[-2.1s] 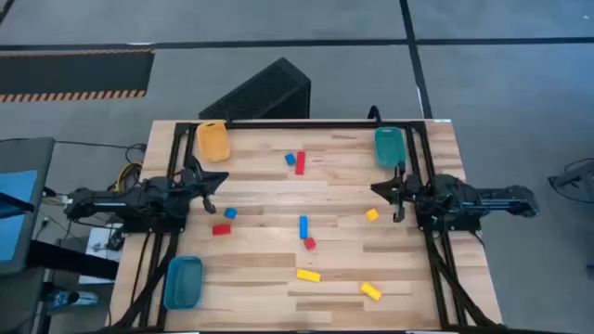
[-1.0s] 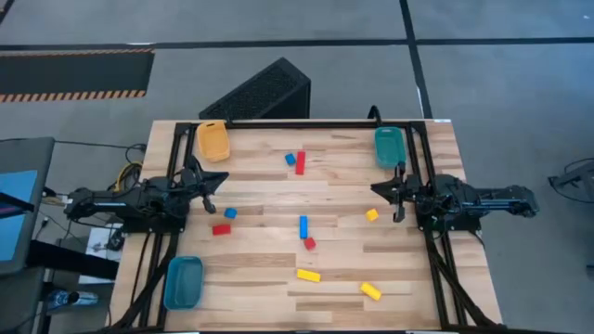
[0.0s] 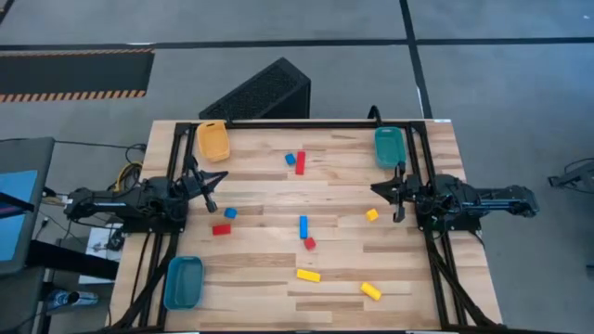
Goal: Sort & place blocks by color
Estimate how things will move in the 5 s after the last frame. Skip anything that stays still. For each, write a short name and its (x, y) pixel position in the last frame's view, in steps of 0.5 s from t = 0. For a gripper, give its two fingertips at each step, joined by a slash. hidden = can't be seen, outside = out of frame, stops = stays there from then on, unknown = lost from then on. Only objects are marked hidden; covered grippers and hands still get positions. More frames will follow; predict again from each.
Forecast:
robot's left gripper: (229, 173)/(229, 173) (220, 159)/(220, 159) (204, 148)/(204, 148) (201, 147)/(201, 147) (219, 158)/(219, 158) (221, 151)/(222, 153) (232, 140)/(237, 145) (243, 136)/(250, 141) (245, 134)/(255, 139) (247, 136)/(257, 143) (258, 144)/(266, 149)
robot's right gripper: (370, 189)/(371, 186) (370, 187)/(371, 183) (372, 186)/(372, 182) (384, 154)/(385, 153) (393, 142)/(393, 141) (379, 139)/(379, 139) (363, 140)/(364, 139) (366, 182)/(377, 176) (370, 212)/(380, 204) (366, 220)/(375, 212) (363, 221)/(368, 216)

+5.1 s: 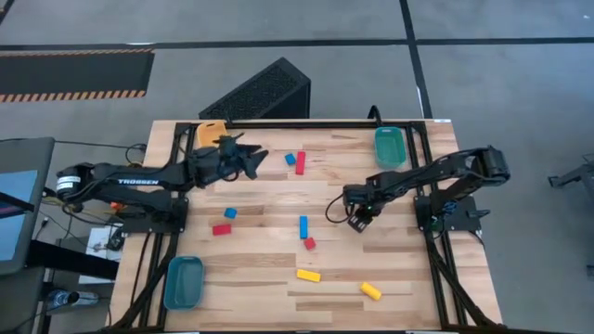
yellow cube: hidden hidden (334, 184) (335, 176) (352, 154) hidden hidden hidden hidden (384, 148) (384, 148)
robot's left gripper: (263, 148)/(269, 152) (282, 163)/(287, 164) (308, 153)/(313, 155) (311, 146)/(315, 146) (311, 141)/(314, 141) (299, 136)/(305, 139) (291, 147)/(300, 150) (282, 152)/(294, 156) (283, 156)/(295, 161) (260, 141)/(273, 147) (243, 136)/(256, 148)
robot's right gripper: (362, 220)/(366, 215) (340, 201)/(343, 195) (329, 190)/(331, 182) (327, 185)/(328, 176) (346, 154)/(349, 145) (364, 135)/(371, 131) (383, 135)/(391, 133) (381, 146)/(389, 143) (378, 150)/(387, 146) (377, 140)/(387, 136) (359, 162)/(367, 158)

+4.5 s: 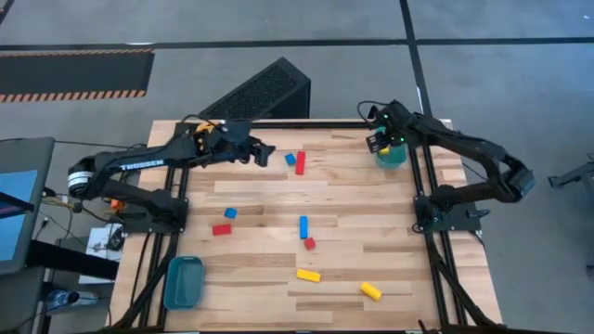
yellow cylinder: (371, 291) (371, 291) (371, 291) (371, 291) (371, 291) (371, 291) (371, 291) (372, 291) (373, 290) (373, 270) (360, 241)
robot's left gripper: (260, 141)/(273, 147) (243, 136)/(256, 148) (246, 143)/(256, 159) (246, 143)/(256, 158) (248, 140)/(260, 154) (260, 159)/(269, 175) (261, 173)/(269, 190) (266, 172)/(277, 184) (266, 186)/(278, 198) (287, 205)/(298, 215) (307, 198)/(313, 210)
robot's right gripper: (377, 140)/(387, 136) (359, 162)/(367, 158) (357, 182)/(366, 179) (357, 181)/(366, 179) (340, 201)/(348, 198) (346, 230)/(355, 228) (361, 289)/(370, 280) (372, 301)/(382, 289) (374, 292)/(380, 283) (366, 273)/(369, 268) (350, 239)/(353, 233)

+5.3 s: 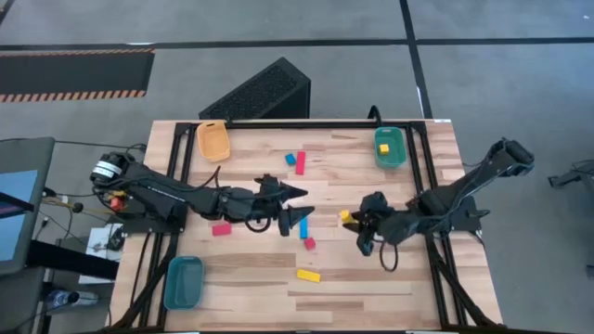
yellow cylinder: (350, 220) (344, 186) (337, 154) (342, 144) (362, 134) hidden hidden hidden hidden hidden (384, 158)
robot's left gripper: (308, 191)/(315, 205) (311, 143)/(313, 158) (306, 114)/(307, 126) (329, 109)/(326, 122) (333, 108)/(334, 122) (321, 105)/(327, 111) (314, 102)/(321, 108) (297, 89)/(308, 96) (316, 119)/(324, 131) (320, 185)/(327, 201) (322, 209)/(326, 225)
robot's right gripper: (343, 224)/(346, 218) (338, 187)/(342, 183) (332, 155)/(335, 152) (333, 150)/(336, 146) (355, 128)/(359, 124) (384, 152)/(391, 151) (383, 155)/(392, 153) (373, 155)/(383, 151) (366, 158)/(372, 154) (361, 166)/(365, 161) (357, 168)/(360, 165)

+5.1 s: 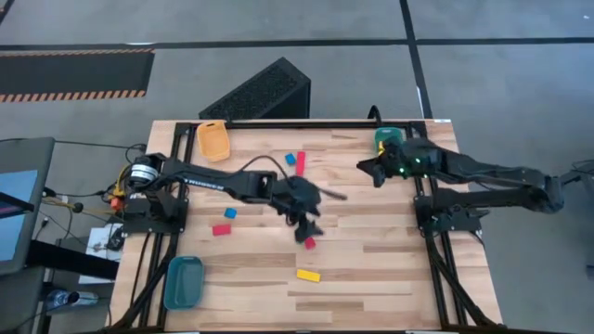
long yellow block: (308, 276) (308, 276) (308, 276) (308, 276) (308, 276) (308, 276) (310, 274) (313, 231) (316, 167) (321, 136) (312, 137)
red cube: (309, 243) (309, 243) (309, 243) (309, 243) (309, 243) (309, 243) (309, 243) (318, 234) (329, 222) stops
robot's left gripper: (319, 219)/(322, 236) (306, 250)/(306, 272) (308, 258)/(308, 281) (309, 259)/(310, 281) (311, 266)/(311, 287) (306, 263)/(305, 283) (308, 269)/(308, 274) (315, 232)/(315, 237) (315, 160)/(316, 165) (319, 139)/(321, 143) (309, 135)/(311, 139)
robot's right gripper: (356, 165)/(358, 163) (356, 201)/(358, 200) (345, 237)/(346, 235) (336, 232)/(337, 231) (334, 232)/(334, 231) (336, 234)/(336, 234) (353, 225)/(354, 224) (368, 190)/(369, 189) (366, 146)/(367, 145) (350, 135)/(352, 134) (330, 131)/(335, 128)

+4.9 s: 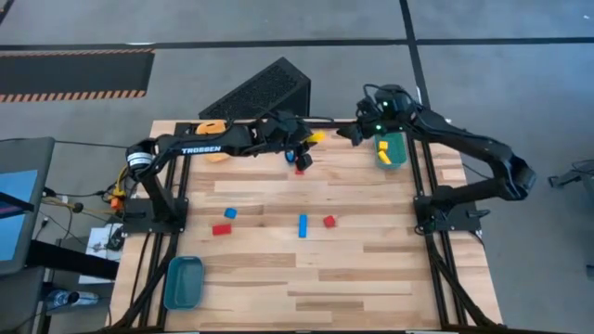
long yellow block: (314, 138) (306, 132) (301, 129) (303, 128) (305, 128) (331, 132) (364, 138) (383, 141) hidden hidden hidden
robot's left gripper: (312, 136)/(314, 141) (300, 124)/(301, 129) (303, 128)/(303, 134) (307, 127)/(307, 133) (305, 127)/(307, 132) (297, 119)/(302, 131) (288, 117)/(294, 130) (284, 115)/(291, 127) (282, 117)/(290, 128) (280, 125)/(286, 137) (269, 133)/(274, 145)
robot's right gripper: (335, 132)/(339, 129) (313, 126)/(318, 127) (310, 127)/(315, 126) (311, 129)/(313, 128) (312, 128)/(313, 128) (345, 121)/(348, 121) (383, 135)/(385, 134) (387, 153)/(391, 152) (380, 154)/(389, 151) (370, 151)/(379, 149) (369, 154)/(381, 153)

